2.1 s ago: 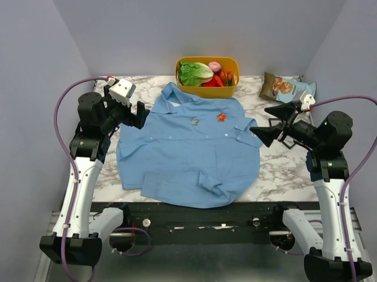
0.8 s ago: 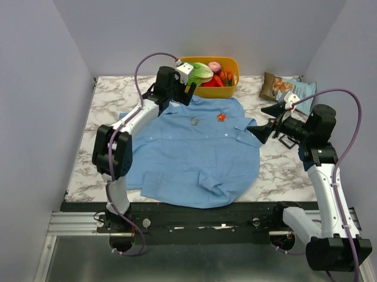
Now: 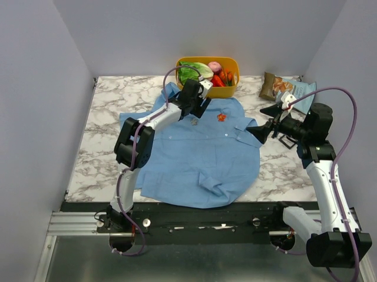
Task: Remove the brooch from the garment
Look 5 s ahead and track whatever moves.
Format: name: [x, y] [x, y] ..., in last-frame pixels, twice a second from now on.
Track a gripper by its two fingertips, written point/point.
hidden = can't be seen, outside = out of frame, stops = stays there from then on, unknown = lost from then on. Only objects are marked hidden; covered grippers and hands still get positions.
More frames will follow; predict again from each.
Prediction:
robot's left gripper: [188, 103]/[200, 111] [187, 118]/[197, 125] [187, 115]/[197, 123] [188, 116]/[198, 123] [189, 118]/[198, 125] [191, 120]/[197, 125] [193, 121]/[195, 123] [194, 120]/[194, 121] [193, 120]/[193, 120] [193, 117]/[193, 117] [201, 120]/[201, 120]
robot's right gripper: [248, 127]/[260, 110] [248, 127]/[260, 110] [248, 128]/[261, 111] [248, 128]/[260, 111] [248, 128]/[260, 111] [248, 128]/[260, 111] [248, 129]/[260, 112] [247, 129]/[259, 112] [247, 130]/[259, 113] [246, 131]/[257, 114] [233, 130]/[241, 113]

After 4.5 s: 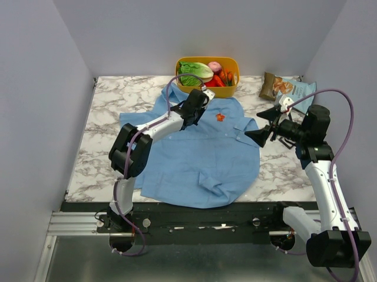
robot's left gripper: [193, 117]/[193, 117] [201, 119]/[201, 119] [197, 117]/[198, 118] [192, 121]/[199, 128] [193, 121]/[200, 128] [191, 122]/[198, 128] [193, 123]/[196, 125] [191, 121]/[196, 125] [191, 115]/[197, 120] [191, 122]/[196, 127] [189, 122]/[194, 127]
robot's right gripper: [246, 131]/[257, 114] [232, 130]/[240, 114] [230, 132]/[238, 114] [232, 133]/[240, 115] stops

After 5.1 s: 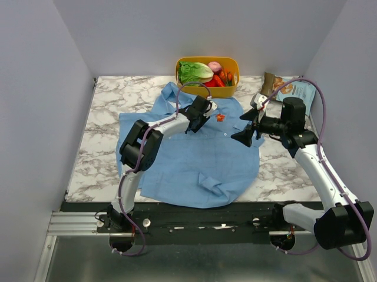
robot's left gripper: [189, 122]/[194, 127] [191, 124]/[194, 126] [192, 124]/[192, 124] [193, 122]/[193, 122] [195, 121]/[195, 121] [196, 122]/[196, 122] [197, 119]/[197, 119] [187, 115]/[187, 115] [189, 117]/[189, 117] [186, 116]/[189, 118] [187, 117]/[192, 120]
robot's right gripper: [231, 135]/[239, 118] [231, 135]/[239, 118] [231, 135]/[239, 118] [231, 135]/[239, 118] [228, 133]/[235, 115] [223, 128]/[229, 111] [224, 127]/[229, 109] [226, 134]/[232, 116] [226, 136]/[232, 118] stops

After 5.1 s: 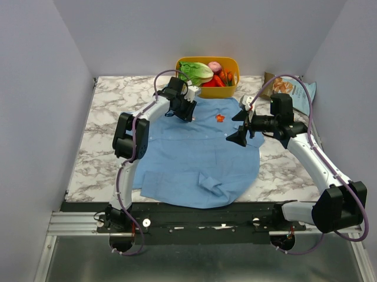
silver brooch: [192, 119] [193, 119] [193, 119] [193, 120] [195, 121] [195, 121] [197, 120] [199, 118] [203, 119] [206, 121] [206, 123]
robot's left gripper: [186, 117]/[191, 120] [188, 119]/[191, 121] [187, 120]/[191, 123] [189, 122]/[191, 123] [193, 122]/[193, 122] [193, 122]/[193, 122] [194, 122]/[194, 122] [196, 118]/[196, 118] [202, 121]/[202, 121] [203, 122]/[203, 122] [204, 125]/[204, 125]
robot's right gripper: [226, 138]/[232, 120] [226, 138]/[232, 120] [226, 138]/[231, 120] [226, 138]/[231, 120] [226, 138]/[231, 120] [226, 138]/[231, 120] [226, 138]/[231, 120] [225, 137]/[229, 121] [220, 120]/[223, 112] [214, 122]/[216, 116] [211, 117]/[213, 111]

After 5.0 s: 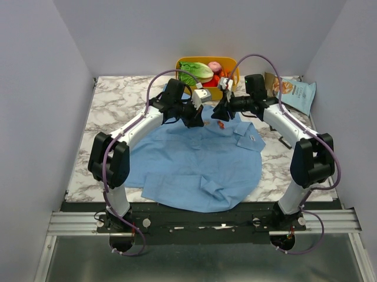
silver brooch: [206, 123] [207, 123] [207, 124] [208, 124] [208, 124] [208, 124] [209, 124] [210, 123] [212, 122] [212, 123] [213, 120]
robot's right gripper: [211, 117]/[213, 111] [210, 122]/[211, 116] [210, 123]/[212, 113] [211, 119]/[213, 112] [211, 123]/[211, 117] [211, 123]/[211, 119] [211, 123]/[211, 123] [212, 122]/[212, 122] [215, 122]/[215, 122] [215, 122]/[215, 122] [219, 120]/[219, 120]

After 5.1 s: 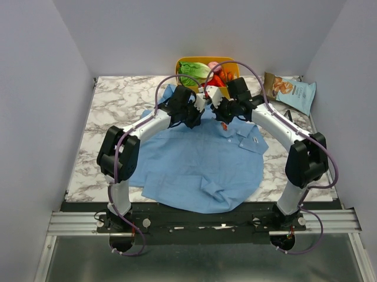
robot's left gripper: [199, 123]/[199, 123] [192, 114]/[200, 122] [193, 116]/[204, 124] [205, 116]/[217, 125] [204, 117]/[217, 125] [204, 117]/[216, 127] [208, 128]/[219, 138] [210, 129]/[212, 130] [210, 129]/[210, 129] [209, 127]/[209, 127] [205, 121]/[205, 121]
robot's right gripper: [219, 118]/[219, 118] [221, 114]/[221, 114] [219, 109]/[219, 109] [221, 117]/[221, 117] [222, 119]/[222, 119] [220, 121]/[220, 121] [221, 121]/[221, 121] [221, 121]/[221, 121] [222, 121]/[222, 121] [223, 121]/[223, 121] [224, 125]/[224, 125]

